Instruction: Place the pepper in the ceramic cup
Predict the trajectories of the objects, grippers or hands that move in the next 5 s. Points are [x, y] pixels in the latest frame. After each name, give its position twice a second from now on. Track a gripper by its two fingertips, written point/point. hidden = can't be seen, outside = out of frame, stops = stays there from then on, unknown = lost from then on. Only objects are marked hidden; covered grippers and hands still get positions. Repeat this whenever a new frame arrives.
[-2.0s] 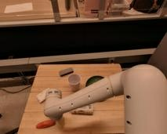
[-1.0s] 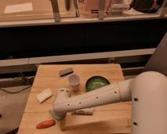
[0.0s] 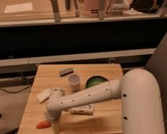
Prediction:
red pepper: [46, 124] [46, 124] [45, 123] [44, 123] [43, 122] [42, 121] [41, 121] [42, 116] [43, 111] [43, 106] [44, 101]
robot's right gripper: [56, 132]/[46, 115] [52, 131]/[44, 118] [49, 125]/[47, 122] [48, 123]/[48, 122] [47, 121]/[46, 120] [47, 119]/[46, 118] [47, 118]/[47, 117] [48, 115]/[46, 113] [48, 106]/[48, 105] [47, 102]/[46, 101] [47, 99]/[47, 98]

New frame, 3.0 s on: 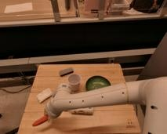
red pepper: [41, 121] [42, 116] [43, 111] [43, 106] [44, 101] [44, 97] [45, 92] [46, 87] [46, 82] [47, 77] [51, 73]
robot's right gripper: [47, 118]/[47, 117] [48, 115]/[46, 113] [48, 106]/[48, 105] [47, 102]/[46, 101] [47, 99]/[47, 98] [47, 97]/[46, 95] [47, 94]/[47, 92] [48, 89]/[48, 88] [49, 83]/[48, 82] [52, 77]/[52, 76] [57, 74]/[57, 73]

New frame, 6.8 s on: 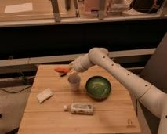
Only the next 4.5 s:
red pepper: [63, 70] [64, 70] [65, 71] [66, 70] [67, 70] [68, 71] [69, 72] [70, 73] stops
robot's right gripper: [68, 72]/[68, 71] [69, 72]/[69, 71] [70, 72]/[70, 71] [71, 72]/[71, 71] [72, 72]/[72, 71] [73, 73]/[73, 71] [74, 75]/[74, 74] [74, 76]/[74, 75] [73, 80]/[74, 73] [74, 84]/[75, 69]

